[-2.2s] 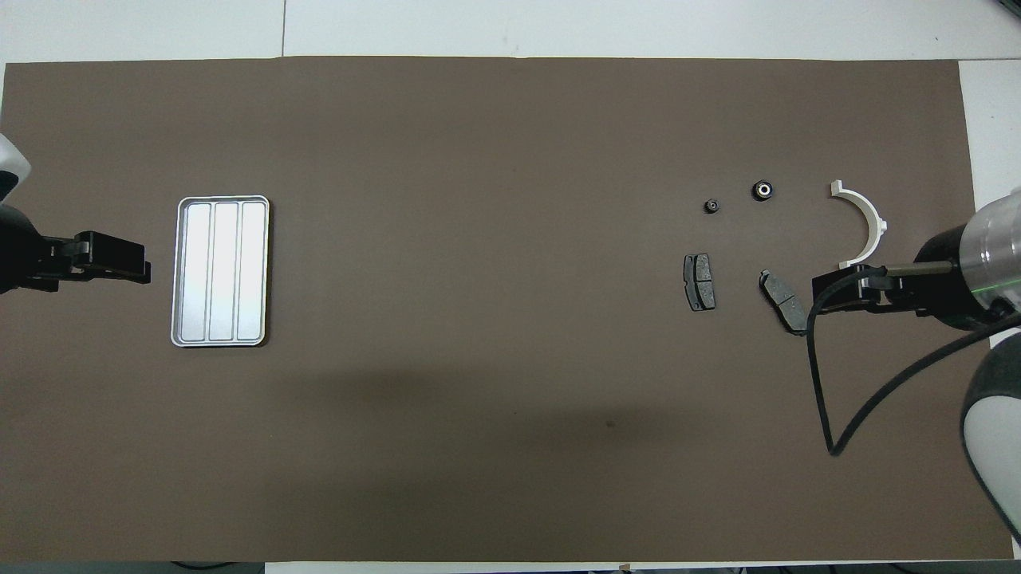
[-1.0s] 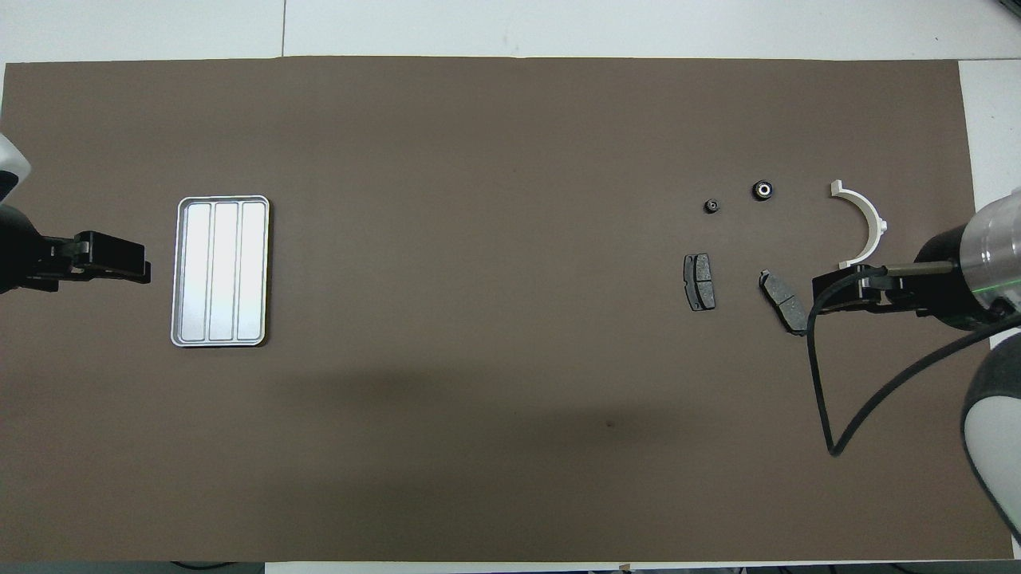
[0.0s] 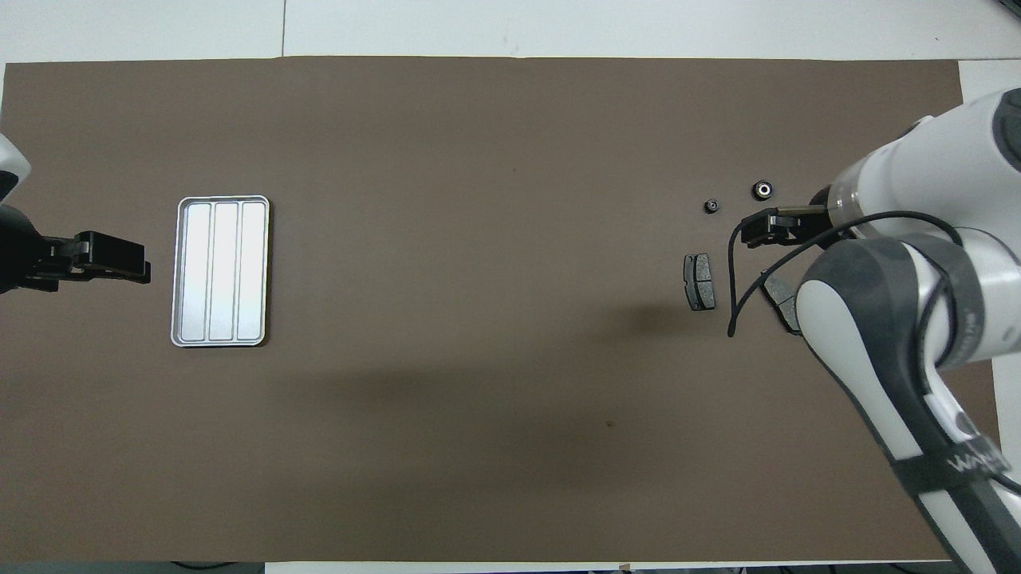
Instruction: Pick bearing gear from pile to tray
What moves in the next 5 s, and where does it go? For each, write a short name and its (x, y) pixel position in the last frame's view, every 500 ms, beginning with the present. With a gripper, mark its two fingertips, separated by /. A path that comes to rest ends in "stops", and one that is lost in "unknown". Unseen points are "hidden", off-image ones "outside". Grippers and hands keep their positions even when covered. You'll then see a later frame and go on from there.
robot's right gripper: (825, 244)/(753, 241) (769, 220)/(711, 209) (739, 209)/(686, 192) (732, 212)/(684, 196) (721, 207)/(697, 199) (715, 205)/(702, 201) (738, 203)/(724, 199) (667, 226)/(650, 219) (524, 278)/(510, 268) (487, 289)/(475, 280) (483, 288)/(472, 280)

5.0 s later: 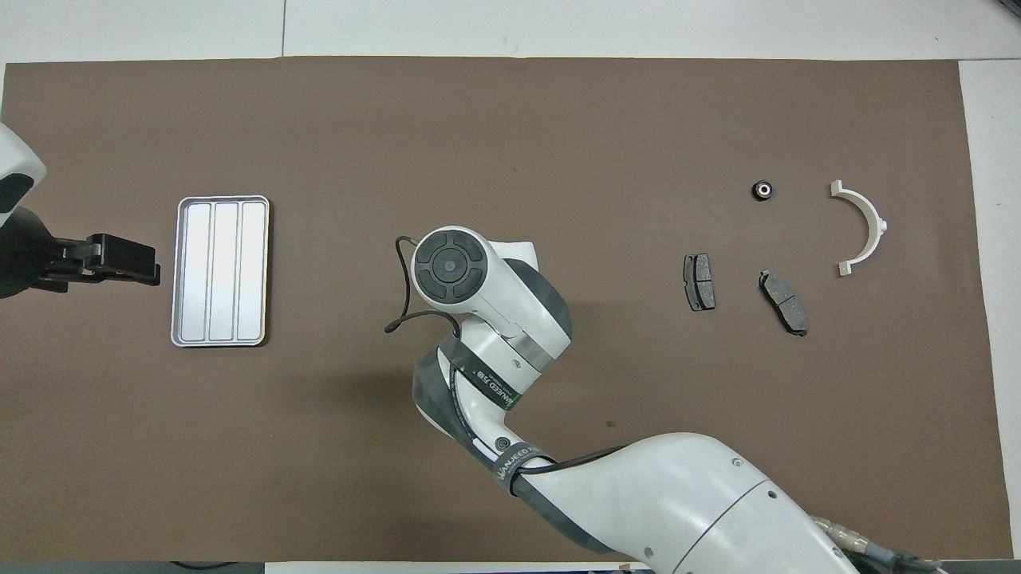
robot's left gripper: (149, 274)/(61, 281) (156, 285)/(71, 298) (161, 281)/(76, 294) (289, 273)/(213, 291) (440, 274)/(379, 295) (492, 282)/(440, 302) (494, 278)/(447, 297) (496, 282)/(451, 299) (496, 282)/(454, 298) (479, 285)/(463, 291) (414, 244)/(399, 248)
robot's right gripper: (483, 288)/(472, 280) (486, 289)/(475, 281) (505, 290)/(475, 266) (612, 230)/(560, 196) (751, 203)/(694, 179) (795, 203)/(741, 186) (789, 203)/(738, 188) (778, 203)/(739, 191) (768, 199)/(749, 193) (768, 200)/(749, 194) (793, 200)/(771, 196)

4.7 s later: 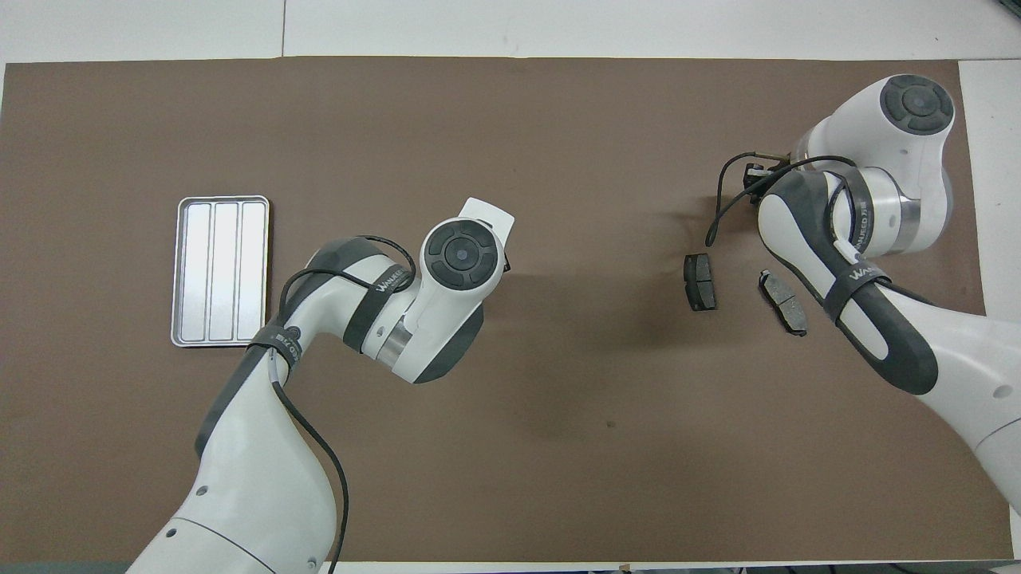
small black gear: hidden hidden (166, 238) (174, 239) (193, 248) (218, 275) (226, 292) (226, 297) hidden hidden (225, 298)
robot's left gripper: (471, 276)/(455, 282) (304, 228)/(287, 231) (162, 241)/(145, 241) (169, 240)/(153, 239) (190, 251)/(174, 250) (211, 273)/(197, 273) (221, 292)/(207, 291) (239, 301)/(208, 299) (276, 253)/(217, 257) (429, 271)/(371, 288) (484, 274)/(432, 293)
robot's right gripper: (774, 203)/(755, 199) (798, 202)/(775, 198) (712, 222)/(686, 216) (573, 270)/(551, 258) (506, 298)/(488, 286) (485, 300)/(469, 288) (487, 297)/(470, 285) (537, 276)/(494, 239) (661, 221)/(599, 193) (816, 181)/(743, 181) (852, 178)/(780, 179)

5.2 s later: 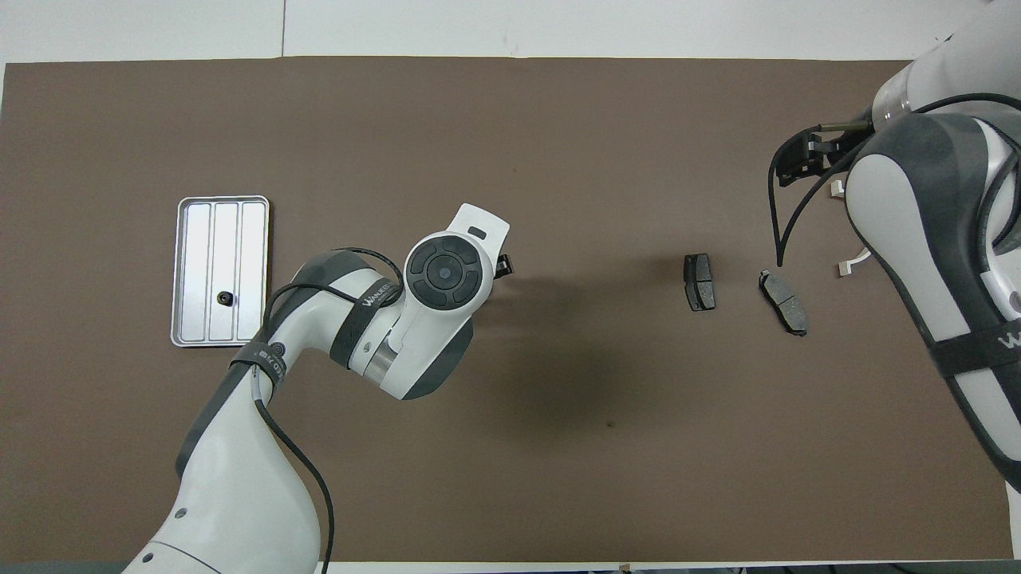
black gear with silver bearing: hidden hidden hidden hidden hidden (326, 223) (246, 236) (226, 247) stops
robot's left gripper: (489, 270)/(436, 288) (492, 271)/(439, 289) (500, 282)/(452, 297) (485, 288)/(467, 294) (450, 256)/(431, 262) (290, 220)/(269, 222) (234, 242)/(214, 242) (221, 251)/(201, 250) (226, 257)/(206, 256) (232, 259)/(210, 258) (236, 248)/(181, 244)
robot's right gripper: (856, 179)/(784, 179) (859, 182)/(784, 184) (889, 225)/(805, 227) (911, 265)/(824, 267) (905, 267)/(820, 267) (895, 268)/(812, 268) (896, 267)/(813, 266) (897, 267)/(814, 266) (897, 267)/(815, 266) (899, 267)/(815, 266) (908, 264)/(823, 263)

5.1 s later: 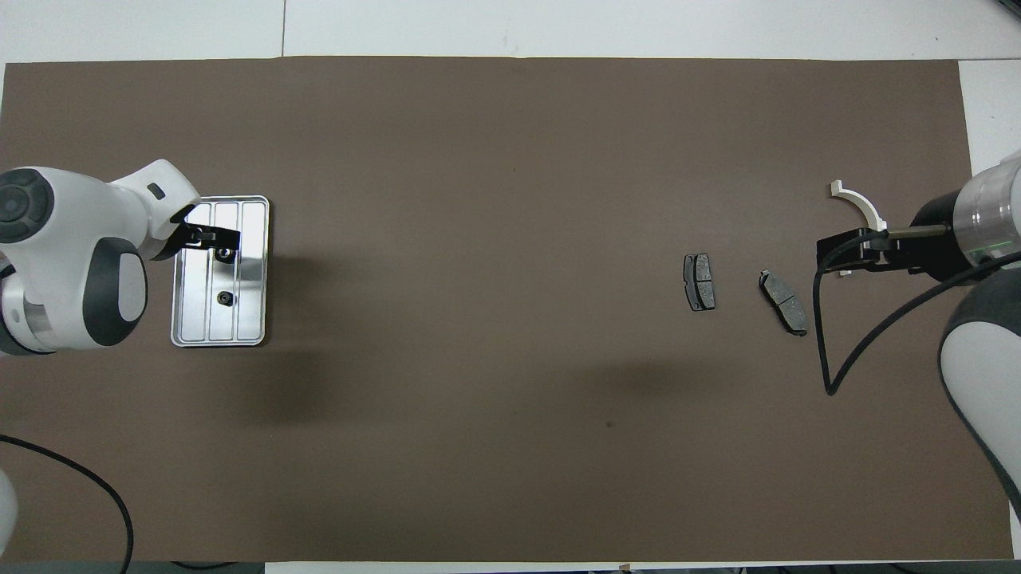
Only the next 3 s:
robot's left gripper: (228, 239)/(169, 236) (128, 194)/(53, 202) (62, 214)/outside (78, 254)/outside (74, 256)/outside (80, 257)/outside (89, 255)/outside

